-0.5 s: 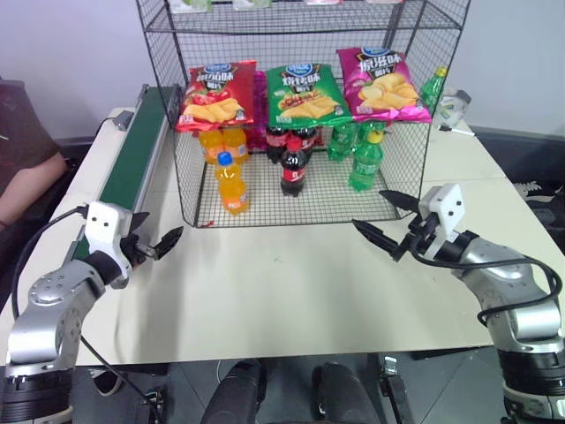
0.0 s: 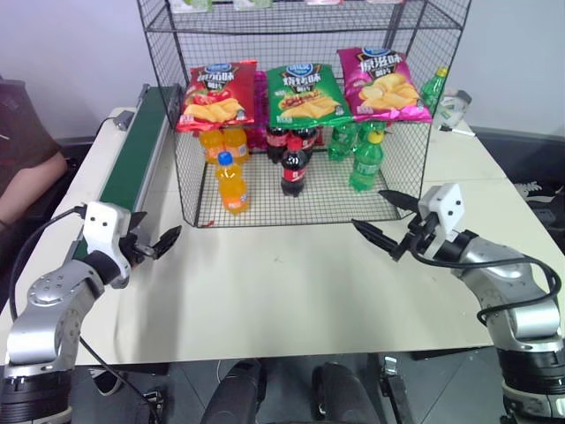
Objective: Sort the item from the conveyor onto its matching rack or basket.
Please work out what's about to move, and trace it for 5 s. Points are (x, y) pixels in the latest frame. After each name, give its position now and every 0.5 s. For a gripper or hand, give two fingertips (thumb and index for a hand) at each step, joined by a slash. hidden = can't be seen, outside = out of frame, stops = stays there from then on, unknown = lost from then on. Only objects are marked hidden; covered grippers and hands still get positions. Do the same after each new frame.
orange soda bottle with blue cap: (231, 185) (231, 185) (231, 185) (225, 184) (211, 181) (163, 155) (132, 116) (124, 105) (120, 120) (114, 137) (104, 156)
left gripper: (147, 212)/(181, 226) (146, 212)/(181, 226) (145, 212)/(180, 225) (142, 211)/(178, 224) (138, 210)/(176, 222) (132, 206)/(169, 217) (96, 205)/(138, 212) (72, 205)/(116, 207) (70, 208)/(114, 209) (62, 211)/(108, 210) (61, 208)/(107, 208)
right gripper: (351, 219)/(378, 192) (350, 218)/(376, 190) (348, 216)/(375, 189) (346, 216)/(372, 188) (344, 216)/(371, 188) (339, 216)/(366, 188) (332, 216)/(358, 188) (319, 220)/(343, 190) (300, 227)/(324, 196) (278, 235)/(300, 201) (275, 235)/(297, 201)
human hand: outside outside (71, 152)/(93, 162) (151, 157)/(173, 163) (164, 156)/(186, 152) (130, 125)/(153, 116) (104, 89)/(126, 86) (98, 74)/(119, 73) outside outside outside

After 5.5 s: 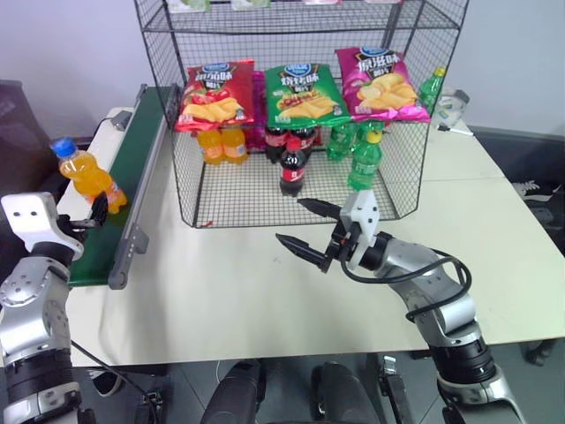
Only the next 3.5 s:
orange soda bottle with blue cap: (91, 179) (80, 203) (95, 207) (174, 186) (223, 184) (221, 185) (217, 187) (213, 190)
left gripper: (55, 194)/(103, 193) (55, 194)/(100, 192) (71, 189)/(113, 185) (153, 170)/(196, 172) (208, 170)/(237, 169) (205, 171)/(236, 170) (186, 168)/(220, 173) (167, 164)/(205, 175)
right gripper: (275, 234)/(298, 201) (275, 235)/(297, 202) (276, 235)/(298, 201) (283, 229)/(306, 196) (299, 220)/(324, 189) (302, 220)/(328, 190) stops

